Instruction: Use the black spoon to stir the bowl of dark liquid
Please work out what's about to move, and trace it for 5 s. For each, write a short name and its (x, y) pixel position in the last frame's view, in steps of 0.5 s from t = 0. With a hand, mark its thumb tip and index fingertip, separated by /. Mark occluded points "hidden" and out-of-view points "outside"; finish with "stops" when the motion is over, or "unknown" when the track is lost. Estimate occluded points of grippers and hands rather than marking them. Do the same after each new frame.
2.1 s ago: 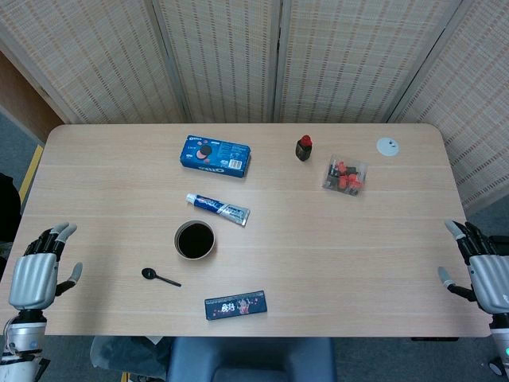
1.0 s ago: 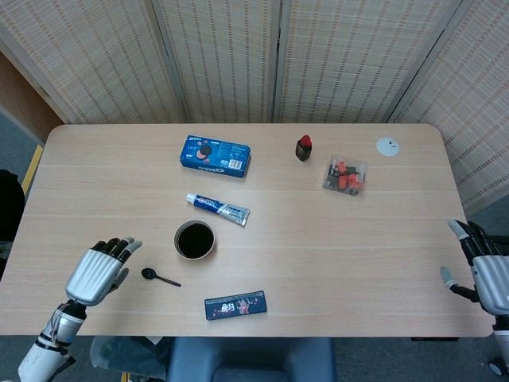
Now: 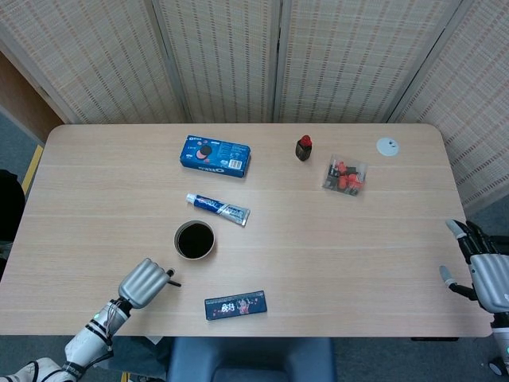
black spoon: (161, 278) (161, 278) (161, 278) (161, 277) (161, 278) (164, 276) (156, 271) (145, 258) (151, 243) (177, 234) (188, 235)
left robot hand: (167, 279)/(173, 271) (173, 282)/(180, 271) (177, 283)/(185, 271) (177, 282)/(185, 271) (177, 282)/(185, 272) (176, 285)/(185, 275) (168, 280)/(176, 269) (155, 265)/(160, 251) (161, 247)/(165, 240) (189, 236)/(191, 229) (198, 232)/(198, 227)
right robot hand: (441, 267)/(446, 220) (445, 268)/(451, 221) (447, 269)/(453, 222) (448, 268)/(454, 222) (449, 268)/(455, 221) (451, 268)/(458, 222) (450, 268)/(457, 221) (447, 267)/(454, 220) (445, 268)/(450, 222) (448, 263)/(454, 214) (447, 265)/(454, 217)

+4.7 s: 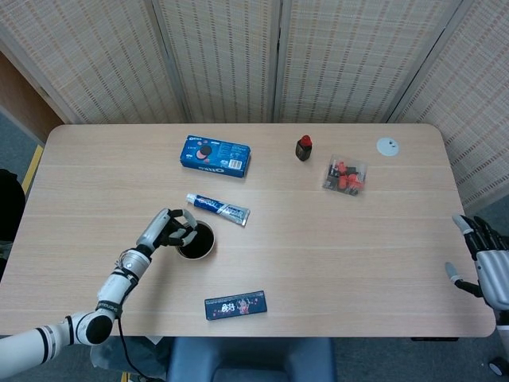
left robot hand: (196, 232)/(196, 226) (200, 232)/(200, 227) (194, 230)/(193, 224) (189, 242)/(190, 236) (204, 236)/(205, 232) (187, 232)/(188, 227) (196, 244)/(197, 238) (193, 236)/(194, 231) (190, 240)/(191, 235) (195, 239)/(196, 234) (185, 233)/(186, 228)

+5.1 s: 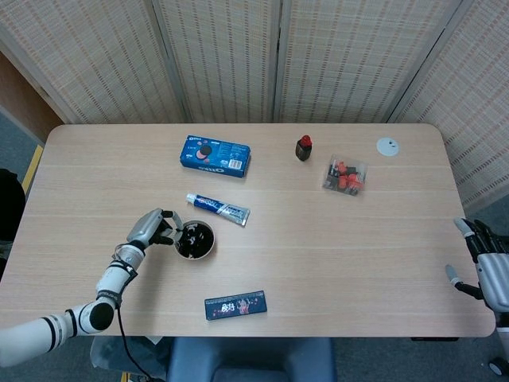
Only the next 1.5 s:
left robot hand: (181, 232)/(182, 228) (181, 244)/(183, 226) (158, 244)/(158, 212) (107, 241)/(103, 207)

